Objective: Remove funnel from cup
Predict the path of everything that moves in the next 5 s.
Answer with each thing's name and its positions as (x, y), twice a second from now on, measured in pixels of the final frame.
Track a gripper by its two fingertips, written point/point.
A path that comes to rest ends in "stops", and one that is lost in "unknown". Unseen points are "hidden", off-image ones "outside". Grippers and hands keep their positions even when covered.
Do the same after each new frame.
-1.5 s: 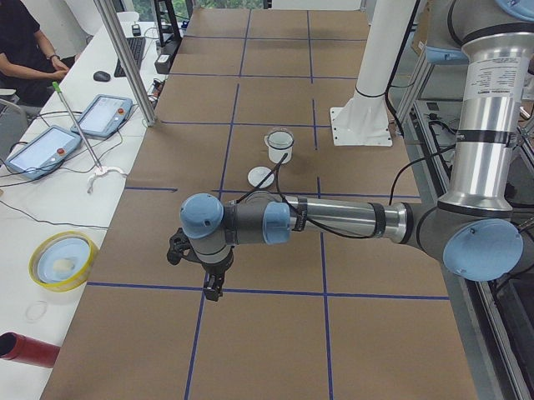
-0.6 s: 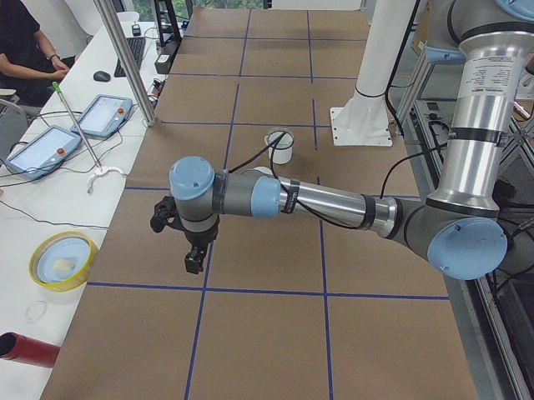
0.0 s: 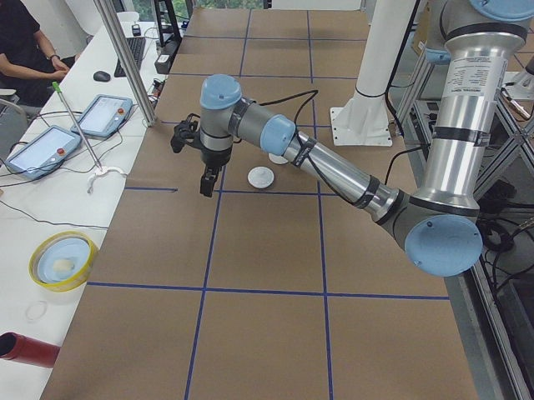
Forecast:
clear glass funnel: hidden hidden (279, 139) (279, 139) (279, 139) (279, 139) (279, 137) (279, 134) (273, 129) (259, 122) (245, 114)
robot's left gripper: (208, 195)/(218, 171) (232, 151)/(238, 131) (257, 128)/(260, 112) (271, 127)/(272, 112) (274, 135)/(273, 121) (274, 136)/(274, 126) (276, 134)/(276, 129) (277, 131)/(277, 130) (277, 118)/(277, 117) (265, 107)/(265, 106) (235, 104)/(234, 103)

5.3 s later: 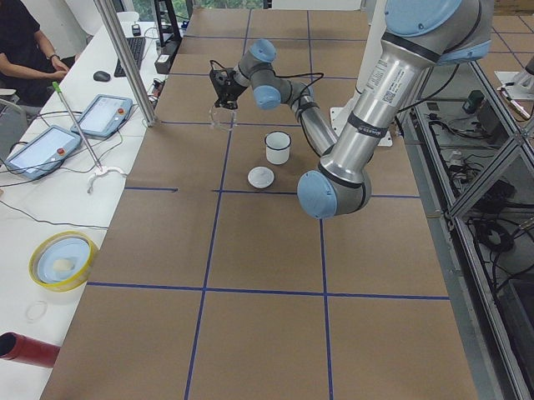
clear glass funnel: (223, 118) (200, 135) (196, 146) (195, 152) (198, 151) stops
robot's left gripper: (213, 109)/(212, 108) (190, 126)/(190, 125) (184, 138)/(184, 138) (194, 143)/(193, 142) (202, 149)/(194, 135) (213, 149)/(206, 130) (225, 153)/(223, 134) (233, 163)/(234, 146) (253, 175)/(254, 158) (262, 178)/(263, 163) (263, 176)/(264, 164)

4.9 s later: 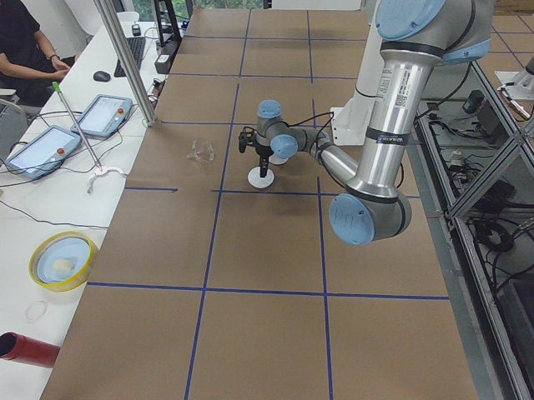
white round lid: (260, 177) (260, 177) (260, 177) (260, 177) (260, 177) (260, 177) (258, 173) (254, 163) (250, 148) (260, 144) (269, 139)
robot's left gripper: (263, 177)/(264, 164) (263, 177)/(264, 165) (262, 177)/(263, 166) (260, 178)/(261, 167) (260, 178)/(260, 168) (260, 177)/(260, 169) (260, 177)/(260, 170) (256, 170)/(257, 164) (248, 143)/(248, 137) (268, 131)/(266, 125) (274, 133)/(273, 128)

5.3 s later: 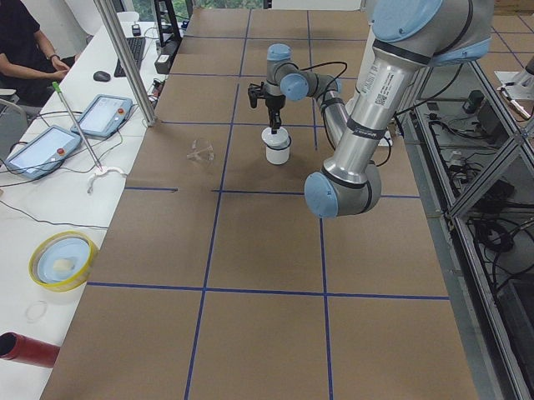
robot's left gripper: (274, 134)/(273, 129) (275, 135)/(274, 129) (276, 135)/(275, 129) (276, 135)/(275, 129) (278, 137)/(275, 127) (278, 136)/(275, 122) (255, 131)/(255, 115) (206, 154)/(212, 138) (164, 222)/(179, 201) (196, 305)/(209, 275) (223, 312)/(232, 280)

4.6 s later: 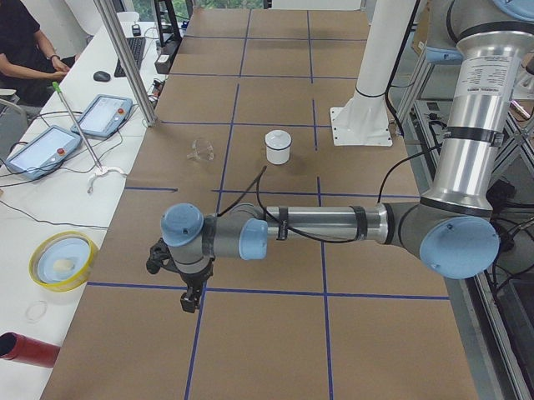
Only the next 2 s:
robot's left gripper: (208, 315)/(219, 284) (225, 311)/(233, 279) stops

